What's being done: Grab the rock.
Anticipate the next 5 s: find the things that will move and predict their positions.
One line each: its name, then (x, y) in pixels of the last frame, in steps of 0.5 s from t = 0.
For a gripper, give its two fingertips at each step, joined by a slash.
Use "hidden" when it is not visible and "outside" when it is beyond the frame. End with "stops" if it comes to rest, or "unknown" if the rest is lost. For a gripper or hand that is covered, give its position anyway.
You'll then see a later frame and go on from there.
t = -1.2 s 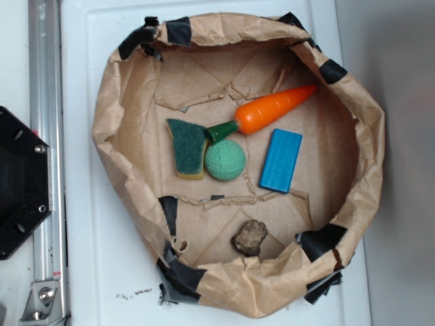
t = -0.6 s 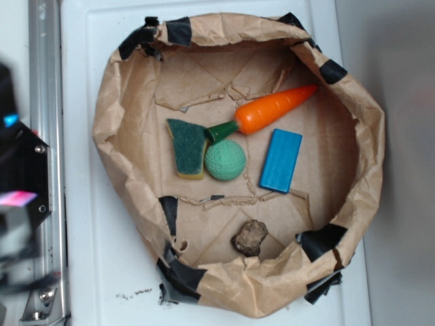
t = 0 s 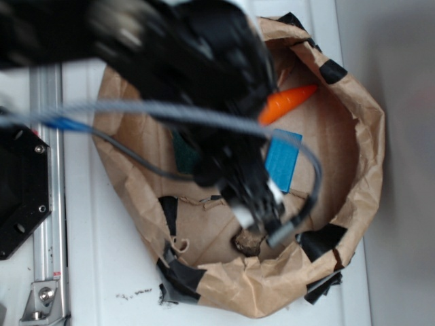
brown rock: (249, 238) hidden hidden hidden hidden (253, 220) (253, 220) hidden hidden hidden hidden
blue block: (281, 161) (281, 161) (281, 161) (281, 161) (281, 161) (281, 161) (281, 161) (283, 159) (288, 155) stops
robot's right gripper: (202, 125)/(254, 190) (210, 200)/(252, 256) (236, 206)/(269, 261) (233, 226)/(250, 258) (247, 194)/(258, 218) (255, 124)/(264, 145) (246, 154)/(259, 209) (263, 194)/(258, 257) (260, 205)/(254, 255) (251, 154)/(257, 183) (231, 110)/(242, 140)

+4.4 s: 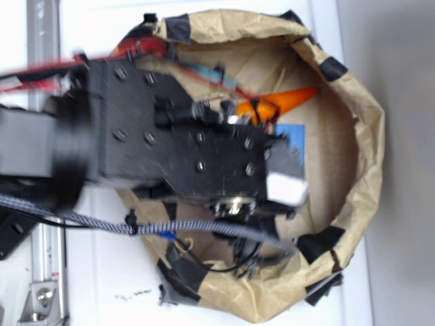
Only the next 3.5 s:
green ball: hidden hidden hidden hidden hidden (228, 166) hidden (224, 153)
robot's right gripper: (251, 174)/(254, 208) (235, 107)/(243, 132) (222, 148)/(252, 196) (255, 179)/(283, 237) (242, 211)/(260, 269) (232, 222)/(244, 264) (210, 129)/(217, 180) (218, 91)/(218, 153)

